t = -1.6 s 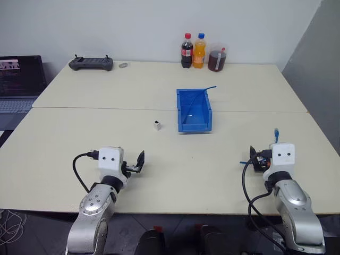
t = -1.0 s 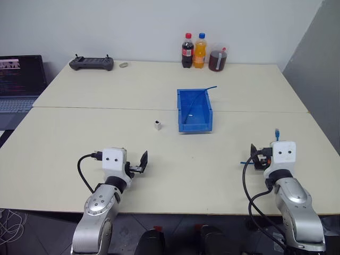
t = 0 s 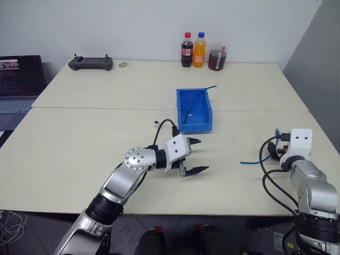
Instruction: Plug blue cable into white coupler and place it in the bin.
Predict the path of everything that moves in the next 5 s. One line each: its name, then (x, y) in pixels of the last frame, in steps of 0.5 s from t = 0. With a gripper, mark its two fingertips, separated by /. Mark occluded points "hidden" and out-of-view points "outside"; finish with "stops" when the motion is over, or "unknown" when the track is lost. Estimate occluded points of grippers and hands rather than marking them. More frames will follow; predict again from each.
blue ethernet cable: (268, 155) (270, 156) (264, 156) (226, 152) (203, 159) (201, 165) (200, 168) (200, 170) (203, 162) (219, 121) (235, 126)
left gripper: (201, 141)/(209, 167) (203, 143)/(211, 168) (197, 147)/(206, 171) (156, 162)/(174, 178) (139, 167)/(159, 182) (139, 159)/(158, 175) (145, 156)/(156, 171) (156, 163)/(160, 171) (165, 162)/(166, 166) (178, 141)/(181, 145) (187, 144)/(191, 148)
right gripper: (269, 141)/(289, 141) (272, 142)/(283, 142) (263, 143)/(266, 142) (210, 144)/(211, 141) (187, 155)/(189, 147) (189, 164)/(192, 146) (197, 164)/(202, 144) (202, 161)/(209, 142) (203, 158)/(213, 140) (197, 154)/(206, 141) (190, 147)/(193, 141)

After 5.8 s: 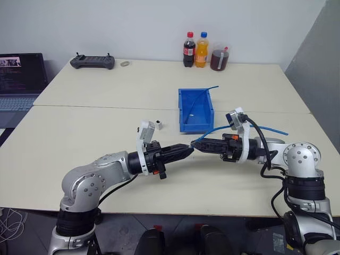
blue ethernet cable: (236, 127) (235, 123) (238, 119) (242, 117) (242, 117) (243, 119) (243, 118) (239, 115) (215, 129) (211, 132) (209, 133)
white coupler: (159, 125) (159, 125) (159, 125) (159, 125) (159, 125) (158, 124) (157, 125) (167, 155) (177, 163) stops
left gripper: (190, 146)/(194, 149) (190, 145)/(195, 150) (175, 146)/(186, 155) (155, 140)/(171, 149) (153, 123)/(167, 133) (155, 120)/(167, 129) (158, 123)/(163, 129) (169, 153)/(173, 160) (179, 160)/(183, 170) stops
right gripper: (192, 145)/(193, 141) (191, 141)/(193, 138) (194, 135)/(196, 133) (197, 132)/(199, 129) (197, 131)/(199, 129) (198, 133)/(200, 131) (198, 132)/(200, 130) (193, 138)/(195, 135) (176, 157)/(179, 152) (177, 160)/(179, 154) (176, 161)/(178, 156)

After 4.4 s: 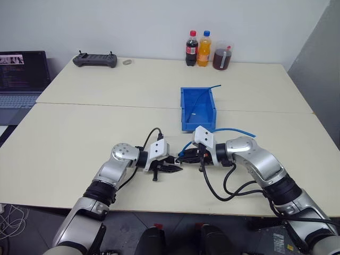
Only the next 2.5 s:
blue ethernet cable: (211, 132) (210, 133) (207, 132) (205, 131) (215, 129) (231, 75)
white coupler: (177, 162) (177, 162) (177, 162) (176, 162) (183, 163) (192, 105)
left gripper: (179, 159)/(183, 169) (179, 159)/(183, 169) (179, 159)/(183, 169) (178, 160)/(182, 169) (175, 146)/(181, 160) (160, 128)/(178, 141)
right gripper: (177, 159)/(180, 154) (176, 161)/(178, 156) (175, 161)/(178, 156) (174, 161)/(177, 156) (183, 157)/(185, 152) (193, 99)/(195, 96)

